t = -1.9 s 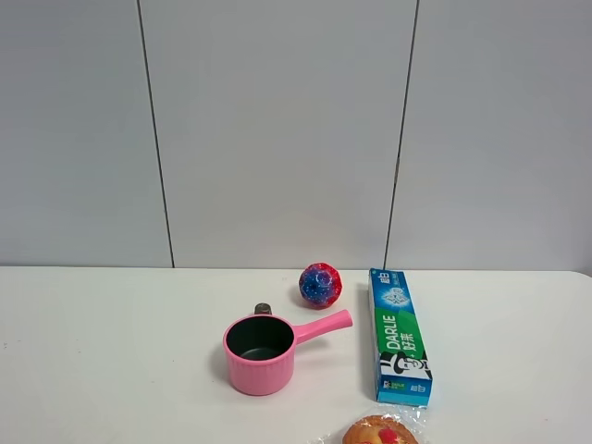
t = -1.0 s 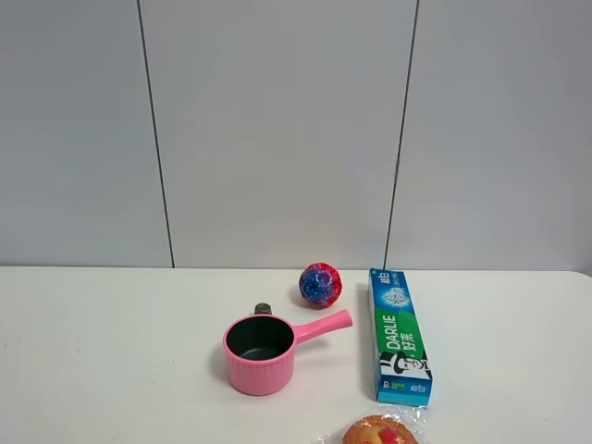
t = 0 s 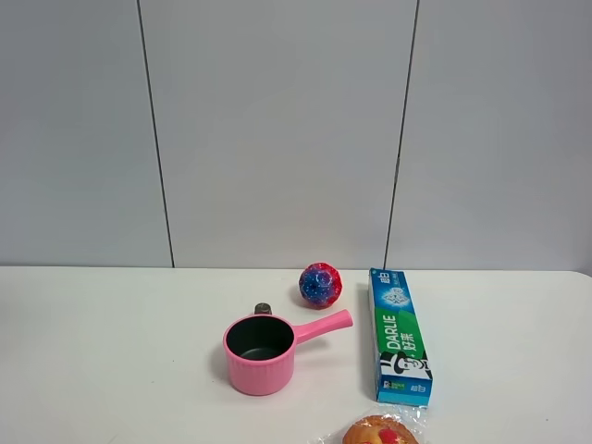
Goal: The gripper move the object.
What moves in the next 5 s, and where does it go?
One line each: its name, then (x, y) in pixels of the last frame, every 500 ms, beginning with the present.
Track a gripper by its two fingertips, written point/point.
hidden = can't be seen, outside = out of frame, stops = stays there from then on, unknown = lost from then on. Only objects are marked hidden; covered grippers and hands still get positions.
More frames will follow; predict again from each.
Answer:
black two-finger robot gripper: outside (283, 106)/(356, 85) (328, 202)/(411, 192) (340, 245)/(422, 242) (375, 268)/(461, 275) (379, 290)/(460, 304) (366, 308)/(442, 323) (358, 313)/(431, 329) (362, 327)/(434, 343) (360, 338)/(431, 355) (367, 339)/(428, 355)

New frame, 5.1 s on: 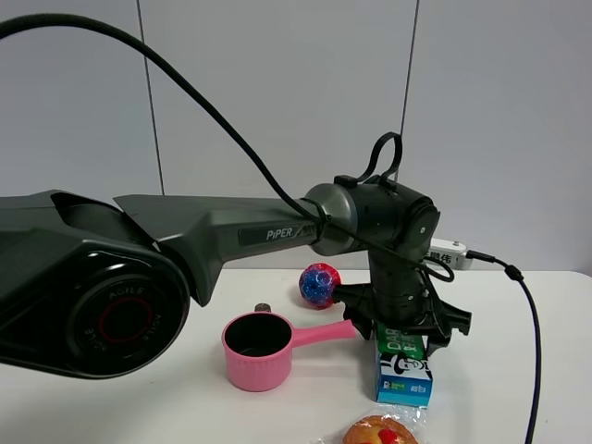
blue and green Darlie toothpaste box: (399, 337) (401, 333) (425, 253) (449, 173) (384, 108) (210, 242) (113, 347) (127, 387) (150, 396) (166, 400) (182, 404)
black two-finger robot gripper: (368, 339)/(427, 354) (379, 330)/(418, 351) (402, 251)/(445, 274) (426, 173)/(472, 196) (366, 115)/(392, 139) (202, 247)/(201, 280) (106, 351)/(90, 385) (127, 394)/(108, 428) (141, 402)/(121, 436) (155, 404)/(142, 438) (170, 406)/(162, 440)

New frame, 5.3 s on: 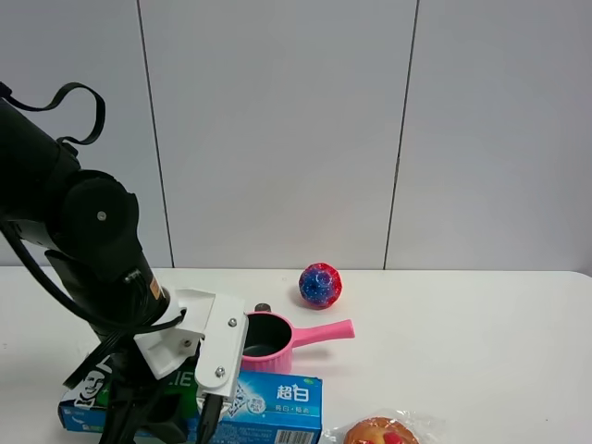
black two-finger robot gripper: (179, 407)/(174, 441) (179, 412)/(177, 442) (179, 413)/(177, 442) (179, 402)/(183, 442) (173, 367)/(167, 442) outside outside outside outside outside outside

